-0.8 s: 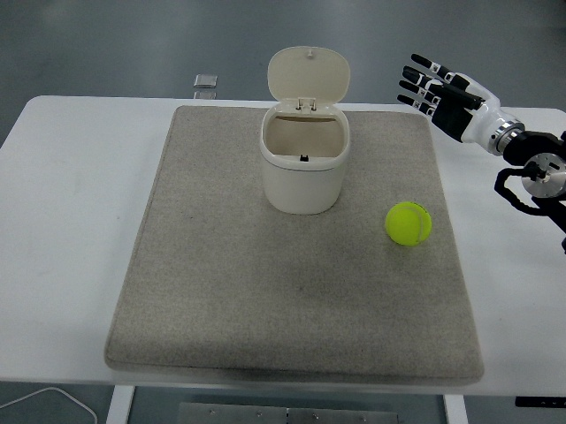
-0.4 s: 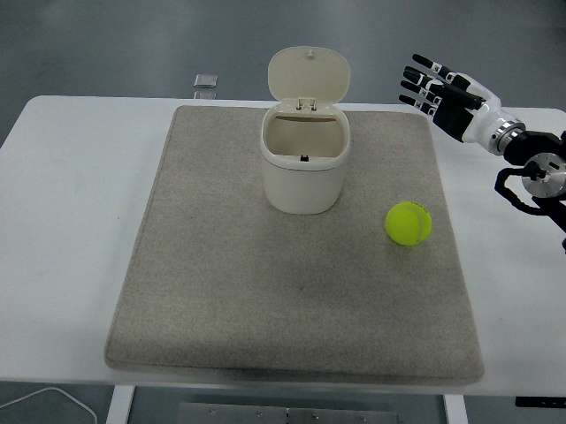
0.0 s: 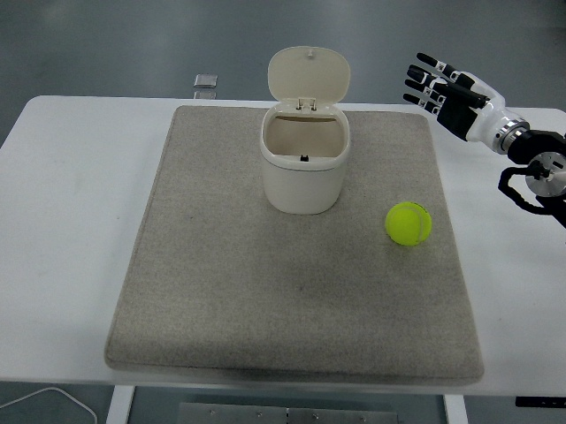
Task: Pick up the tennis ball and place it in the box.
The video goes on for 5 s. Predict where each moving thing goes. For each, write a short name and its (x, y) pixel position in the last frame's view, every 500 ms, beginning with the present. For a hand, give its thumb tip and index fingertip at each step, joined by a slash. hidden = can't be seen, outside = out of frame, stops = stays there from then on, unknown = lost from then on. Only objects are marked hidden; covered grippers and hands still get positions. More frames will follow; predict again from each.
black and white robot hand: (435, 86)/(417, 56) (440, 89)/(424, 57) (426, 95)/(426, 64) (422, 112)/(426, 75) (427, 148)/(420, 97) (428, 189)/(405, 133) (424, 226)/(390, 170) (420, 244)/(384, 190) (417, 246)/(384, 198) (413, 247)/(382, 207) (409, 242)/(382, 208)

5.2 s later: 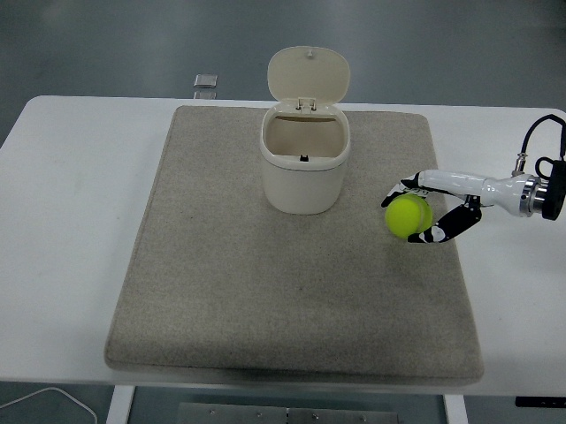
yellow-green tennis ball: (409, 216) (400, 169) (366, 132) (320, 123) (313, 125) (313, 132) (319, 154) stops
black and white robot hand: (409, 238)/(382, 206) (400, 194)/(372, 158) (366, 158)/(336, 119) (319, 149)/(290, 110) (311, 149)/(284, 112) (311, 156)/(285, 119) (315, 157)/(282, 105) (335, 156)/(302, 104) (375, 124)/(352, 74) (406, 78)/(402, 35) (432, 77)/(413, 38)

